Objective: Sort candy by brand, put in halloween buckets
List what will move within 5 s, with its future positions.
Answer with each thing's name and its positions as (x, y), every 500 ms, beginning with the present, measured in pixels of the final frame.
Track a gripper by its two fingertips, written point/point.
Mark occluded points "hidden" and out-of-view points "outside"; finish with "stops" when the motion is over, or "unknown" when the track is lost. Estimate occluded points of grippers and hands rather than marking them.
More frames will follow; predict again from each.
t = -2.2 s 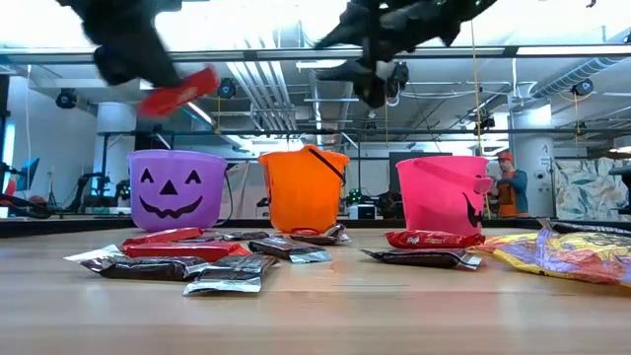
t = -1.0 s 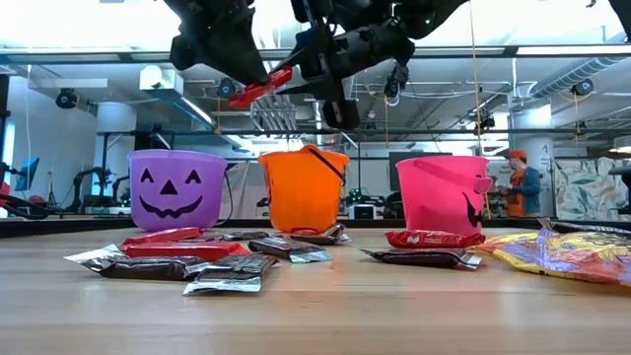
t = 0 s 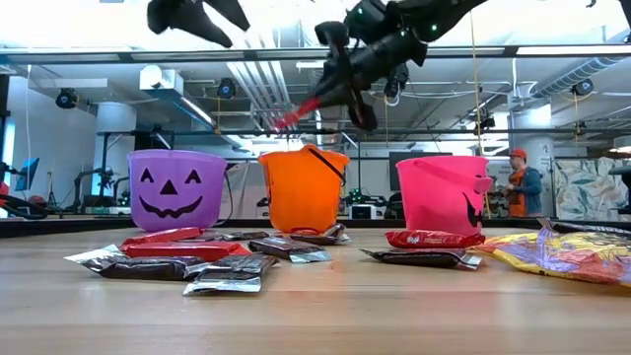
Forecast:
red candy bar: (299, 112) (323, 148) hidden hidden hidden hidden hidden hidden hidden hidden hidden
yellow candy packet: hidden hidden hidden hidden hidden hidden hidden hidden (111, 105) (196, 71) (276, 39)
robot's left gripper: (232, 43)/(247, 28) (201, 51)/(217, 31) (174, 115)/(195, 101) (153, 195)/(177, 196) (55, 160)/(70, 144) outside outside (23, 211)/(23, 211) (156, 98)/(156, 98) (227, 47)/(227, 47) (267, 27)/(267, 27)
robot's right gripper: (307, 109)/(308, 111) (321, 136)/(325, 141) (334, 121)/(341, 128) (332, 103)/(339, 111) (347, 100)/(354, 108) (347, 100)/(353, 108) (346, 99)/(352, 107) (346, 99)/(352, 108) (316, 49)/(316, 67) (282, 23)/(284, 43) (279, 28)/(282, 42)

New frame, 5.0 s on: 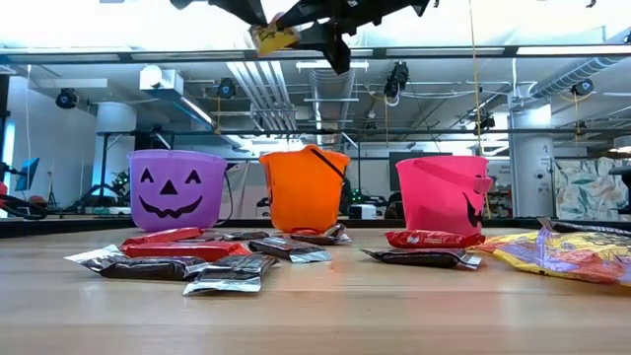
yellow candy packet: (275, 38) (287, 43) hidden hidden hidden hidden hidden hidden hidden hidden hidden
red candy bar: (435, 240) (435, 240) (435, 240) (435, 240) (435, 240) (435, 240) (437, 239) (432, 231) (381, 180) (330, 130) hidden
robot's left gripper: (265, 27)/(265, 27) (257, 21)/(265, 16) (223, 29)/(234, 24) (214, 34)/(223, 31) (201, 45)/(209, 43) (200, 45)/(206, 44) (176, 40)/(181, 40) (157, 15)/(162, 13) (156, 16)/(161, 13) (191, 16)/(197, 7) (222, 51)/(226, 45)
robot's right gripper: (279, 27)/(282, 43) (302, 54)/(302, 54) (436, 125)/(436, 125) (438, 132)/(447, 134) (420, 81)/(429, 95) (427, 121)/(430, 135) (425, 222)/(431, 224) (425, 245)/(427, 245) (316, 92)/(318, 94) (310, 111)/(313, 114) (315, 115)/(326, 128)

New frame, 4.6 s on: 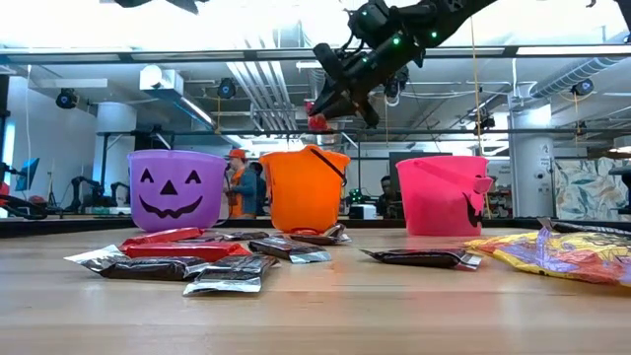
brown and silver candy bar: (289, 249) (289, 249) (289, 249) (289, 249) (289, 248) (292, 245) (291, 234) (266, 166) (208, 114) hidden hidden
robot's left gripper: (201, 13)/(206, 3) (239, 66)/(238, 60) (253, 220)/(248, 220) (288, 217)/(281, 219) (304, 231)/(274, 238) (295, 250)/(272, 254) (270, 242)/(270, 242) (269, 137)/(269, 137) (192, 100)/(192, 100) (183, 130)/(183, 130) (182, 132)/(186, 131)
robot's right gripper: (310, 115)/(315, 120) (332, 92)/(342, 107) (387, 32)/(394, 50) (397, 62)/(407, 79) (393, 63)/(403, 81) (392, 63)/(403, 80) (392, 63)/(403, 80) (392, 65)/(403, 82) (391, 64)/(402, 81) (390, 64)/(402, 81) (416, 65)/(430, 87)

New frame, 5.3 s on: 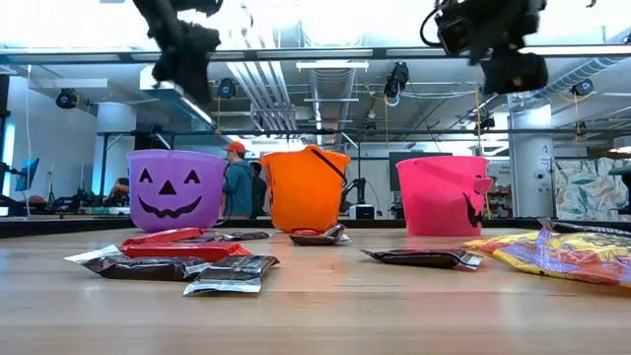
yellow candy packet: (509, 244) (509, 244) (501, 244) (476, 218) (444, 155) (413, 92) hidden hidden hidden hidden hidden
red candy bar: (163, 238) (163, 238) (163, 238) (163, 238) (163, 238) (163, 238) (163, 238) (163, 238) (163, 238) (163, 229) (164, 219)
robot's left gripper: (208, 101)/(212, 98) (241, 28)/(242, 22) (244, 24)/(245, 18) (252, 37)/(253, 31) (255, 41)/(256, 36) (258, 37)/(259, 32) (240, 51)/(242, 44) (179, 91)/(183, 83) (165, 170)/(181, 159) (157, 241)/(182, 238) (169, 252)/(184, 251)
robot's right gripper: (479, 66)/(491, 94) (516, 181)/(507, 191) (534, 264)/(522, 262) (503, 254)/(503, 254) (443, 134)/(443, 134) (412, 62)/(412, 62) (443, 125)/(443, 125) (442, 142)/(446, 142) (428, 132)/(438, 134) stops

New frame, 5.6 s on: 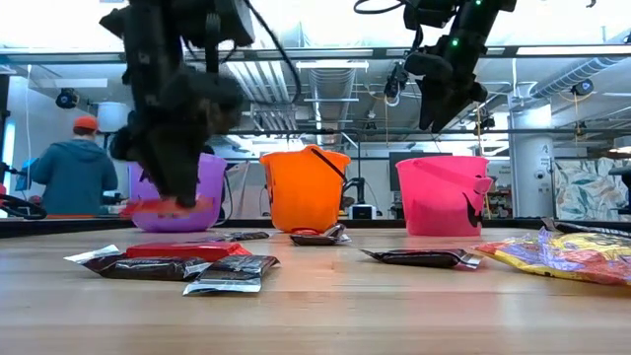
red candy bar: (166, 207) (226, 126) (292, 84) (307, 113) hidden hidden hidden hidden hidden hidden hidden
brown and silver candy bar: (205, 241) (205, 241) (205, 241) (205, 241) (205, 241) (205, 241) (205, 241) (205, 241) (205, 241) (207, 240) (203, 177)
robot's left gripper: (183, 207)/(188, 205) (232, 128)/(236, 122) (307, 63)/(310, 58) (310, 125)/(314, 122) (300, 155)/(306, 152) (277, 129)/(286, 123) (247, 115)/(272, 106) (204, 192)/(239, 190) (202, 242)/(234, 239) (203, 256)/(215, 257) (205, 210)/(212, 209)

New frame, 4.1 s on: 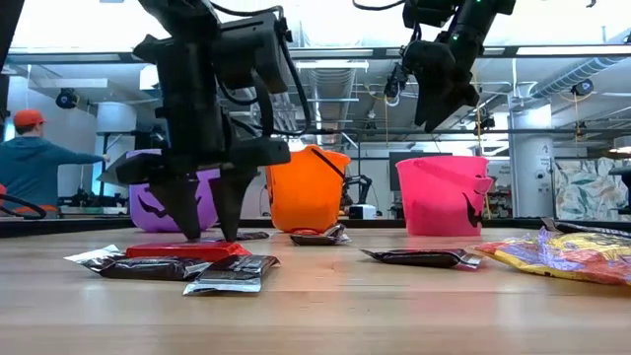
brown and silver candy bar: (205, 241) (207, 240) (202, 162) (197, 84) (175, 90) (165, 130) hidden hidden hidden hidden hidden
robot's left gripper: (199, 247)/(230, 245) (209, 254)/(218, 254) (202, 188)/(206, 187) (203, 86)/(203, 86) (161, 79)/(161, 79) (180, 141)/(180, 141) (175, 160)/(175, 160) (172, 158)/(176, 159) (200, 111)/(206, 111) (218, 31)/(223, 26) (219, 30)/(225, 23)
robot's right gripper: (419, 126)/(427, 132) (419, 127)/(427, 133) (420, 129)/(429, 135) (412, 126)/(422, 133) (404, 122)/(414, 130) (404, 123)/(416, 131) (403, 123)/(417, 131) (406, 115)/(421, 124) (511, 77)/(529, 93) (624, 207)/(623, 207) (627, 252)/(622, 248)

